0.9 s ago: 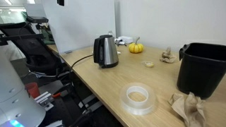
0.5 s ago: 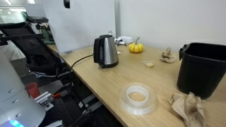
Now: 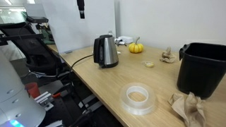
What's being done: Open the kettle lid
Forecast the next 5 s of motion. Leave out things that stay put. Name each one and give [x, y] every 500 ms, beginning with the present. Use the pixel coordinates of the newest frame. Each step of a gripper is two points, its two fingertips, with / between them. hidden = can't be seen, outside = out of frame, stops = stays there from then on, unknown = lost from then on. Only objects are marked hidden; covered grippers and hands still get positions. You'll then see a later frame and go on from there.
gripper: [84, 19]/[83, 17] [92, 24]/[93, 23] [99, 25]/[99, 25] [104, 29]/[104, 29] [106, 32]/[106, 32] [106, 35]/[106, 35] stops

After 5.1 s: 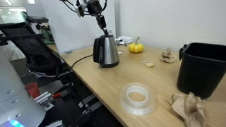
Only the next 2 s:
black round kettle lid: [107, 36] [107, 36] [105, 31] [103, 29] [103, 29]
gripper: [107, 34]/[107, 34] [106, 34]/[106, 34] [105, 25]/[105, 25] [99, 11]/[99, 12] [99, 11]/[99, 12]

